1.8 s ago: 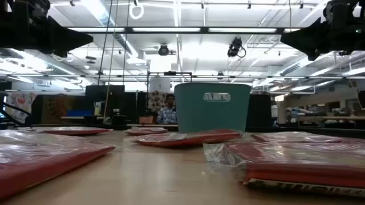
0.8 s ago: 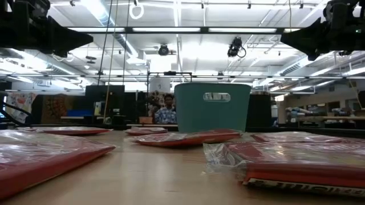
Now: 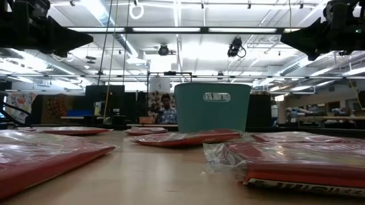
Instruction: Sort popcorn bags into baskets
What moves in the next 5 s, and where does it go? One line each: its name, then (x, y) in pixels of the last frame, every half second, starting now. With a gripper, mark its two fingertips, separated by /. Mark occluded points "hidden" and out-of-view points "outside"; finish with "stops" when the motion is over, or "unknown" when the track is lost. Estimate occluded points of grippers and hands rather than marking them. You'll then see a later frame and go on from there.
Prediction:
robot's left gripper: (93, 39)/(93, 39) (93, 37)/(93, 37) (91, 30)/(91, 29) (92, 5)/(91, 3) (109, 30)/(109, 28) (109, 70)/(110, 66) (105, 97)/(107, 95) (88, 113)/(91, 118) (75, 120)/(80, 130) (71, 125)/(73, 138) (70, 132)/(71, 137)
robot's right gripper: (280, 38)/(280, 40) (280, 38)/(280, 40) (280, 38)/(280, 40) (281, 37)/(280, 39) (286, 18)/(284, 22) (286, 22)/(283, 26) (272, 40)/(270, 43) (266, 33)/(265, 36) (266, 32)/(265, 35) (267, 29)/(265, 31) (268, 27)/(266, 30)

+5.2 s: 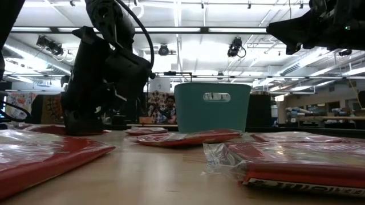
red popcorn bag: (66, 130) (81, 108) (131, 76) (169, 74) (180, 84) (191, 94) (200, 102) hidden hidden hidden hidden
red popcorn bag: (147, 131) (147, 131) (147, 131) (147, 131) (147, 131) (147, 131) (147, 131) (147, 131) (147, 131) (147, 131) (136, 131)
robot's left gripper: (70, 134)/(70, 135) (91, 98)/(91, 98) (134, 58)/(134, 58) (169, 63)/(169, 63) (198, 65)/(198, 65) (198, 86)/(198, 86) (199, 92)/(198, 93) (203, 84)/(198, 88) (172, 78)/(168, 80) (147, 110)/(146, 111) (127, 132)/(126, 133)

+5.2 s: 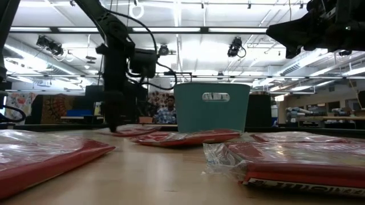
red popcorn bag: (129, 131) (100, 132) (100, 132) (101, 132) (103, 129) (107, 122) (128, 96) (168, 73) (203, 85) (209, 101) hidden
robot's left gripper: (110, 131)/(109, 132) (98, 115)/(92, 117) (85, 123)/(74, 132) (91, 125)/(79, 137) (89, 131)/(82, 138) (91, 126)/(90, 127) (115, 79)/(115, 79) (162, 56)/(162, 56) (194, 78)/(194, 79) (195, 87)/(193, 89) (199, 64)/(194, 70)

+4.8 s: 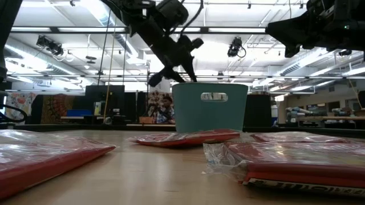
red popcorn bag: (187, 138) (187, 138) (184, 138) (168, 138) (146, 138) (109, 136) (109, 136) (108, 136) (108, 135) (127, 136) (149, 132)
robot's left gripper: (196, 80)/(190, 86) (205, 50)/(202, 53) (205, 81)/(200, 83) (197, 133)/(190, 138) (140, 137)/(134, 141) (114, 111)/(108, 112) (104, 123)/(91, 128) (101, 129)/(87, 134) (97, 132)/(82, 137) (109, 135)/(97, 142) (114, 132)/(114, 132)

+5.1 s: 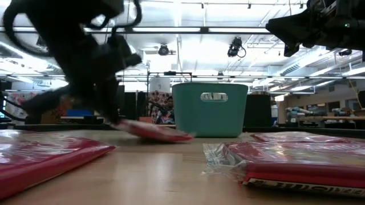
red popcorn bag: (153, 132) (146, 133) (138, 135) (137, 136) (139, 135) (142, 133) (146, 118) (180, 42) (202, 33) (209, 43) (220, 66)
robot's left gripper: (118, 122)/(118, 122) (137, 66)/(137, 66) (128, 95)/(122, 99) (119, 129)/(95, 142) (123, 131)/(105, 143) (116, 140)/(114, 141) (127, 106)/(126, 106) (162, 34)/(162, 34) (181, 25)/(181, 25) (192, 39)/(192, 39) (204, 60)/(204, 60)

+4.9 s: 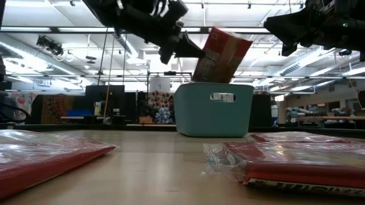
red popcorn bag: (221, 60) (214, 70) (207, 75) (198, 79) (197, 82) (200, 84) (198, 86) (198, 87) (197, 88) (199, 89) hidden
robot's left gripper: (204, 55)/(204, 55) (200, 67)/(200, 67) (193, 73)/(193, 73) (185, 75)/(185, 75) (186, 79)/(186, 79) (188, 83)/(188, 83) (186, 84)/(186, 84) (186, 85)/(186, 85) (185, 87)/(185, 87) (186, 89)/(186, 89) (188, 91)/(188, 92)

